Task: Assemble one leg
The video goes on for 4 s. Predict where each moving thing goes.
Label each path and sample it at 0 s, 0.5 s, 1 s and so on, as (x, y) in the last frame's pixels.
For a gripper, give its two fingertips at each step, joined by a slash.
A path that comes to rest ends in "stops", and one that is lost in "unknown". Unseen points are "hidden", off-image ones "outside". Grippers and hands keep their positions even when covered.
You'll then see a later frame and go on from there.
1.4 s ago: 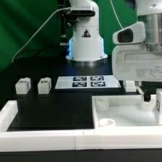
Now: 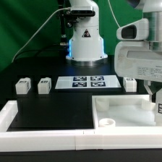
gripper: (159, 104)/outside (161, 102)/outside outside outside outside outside stops

